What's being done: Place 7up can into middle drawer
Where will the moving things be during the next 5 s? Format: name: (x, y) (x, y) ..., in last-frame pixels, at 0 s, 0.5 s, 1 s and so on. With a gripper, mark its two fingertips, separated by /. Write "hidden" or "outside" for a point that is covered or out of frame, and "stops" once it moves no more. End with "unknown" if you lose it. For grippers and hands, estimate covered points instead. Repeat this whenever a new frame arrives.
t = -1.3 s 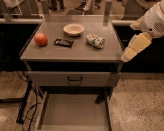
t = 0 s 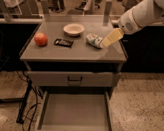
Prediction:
crushed 7up can: (95, 41) (95, 41) (95, 41) (95, 41) (95, 41) (95, 41) (95, 41) (93, 41) (92, 41) stops
robot gripper with yellow fingers: (102, 46)/(112, 22) (97, 43)/(111, 23) (95, 44)/(108, 24) (90, 44)/(103, 26) (86, 45)/(99, 29) (84, 48)/(96, 33) (84, 49)/(95, 36) (85, 48)/(95, 36) (87, 45)/(94, 37) (88, 44)/(93, 37) (87, 44)/(93, 37)

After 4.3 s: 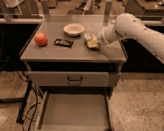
crushed 7up can: (92, 41) (92, 41) (91, 40) (98, 38) (104, 37) (110, 40) (111, 47) (107, 58) (100, 71) (94, 79) (91, 83)
robot gripper with yellow fingers: (88, 45)/(93, 37) (88, 44)/(93, 37) (87, 44)/(93, 37) (94, 42)/(99, 34) (100, 42)/(106, 33) (106, 45)/(112, 35) (108, 53)/(114, 43) (103, 64)/(109, 52) (96, 78)/(102, 65) (91, 87)/(98, 73) (87, 90)/(94, 77)

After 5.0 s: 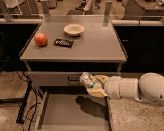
crushed 7up can: (91, 83) (87, 88) (84, 95) (82, 99) (81, 101) (81, 102) (81, 104) (80, 106) (81, 107) stops
robot gripper with yellow fingers: (87, 90)/(94, 77) (83, 95)/(90, 82) (80, 101)/(87, 89) (79, 105)/(85, 94) (77, 107)/(84, 96) (78, 107)/(84, 96) (78, 108)/(84, 98) (77, 111)/(83, 101) (78, 112)/(85, 103) stops

